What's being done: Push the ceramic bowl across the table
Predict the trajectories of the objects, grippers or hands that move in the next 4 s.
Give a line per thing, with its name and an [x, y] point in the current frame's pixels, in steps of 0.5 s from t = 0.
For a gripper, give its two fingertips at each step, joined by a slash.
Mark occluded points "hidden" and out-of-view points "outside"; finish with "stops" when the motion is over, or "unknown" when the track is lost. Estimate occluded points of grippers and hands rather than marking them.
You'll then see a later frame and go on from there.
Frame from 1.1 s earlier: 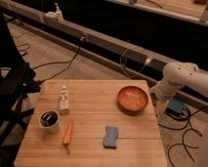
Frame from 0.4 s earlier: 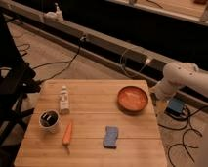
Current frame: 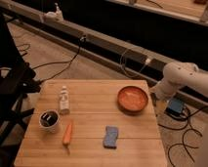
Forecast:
red-brown ceramic bowl: [133, 99] [133, 99] [133, 99] [133, 99] [133, 99] [128, 99] [122, 99] [115, 99] [110, 99]
robot's right gripper: [157, 113]/[150, 93] [157, 112]/[150, 94] [155, 106]/[152, 99] [160, 101]/[159, 100] [159, 102]/[159, 101] [153, 104]/[153, 103] [144, 103]/[144, 102] [134, 105]/[134, 103] [126, 103]/[125, 102]

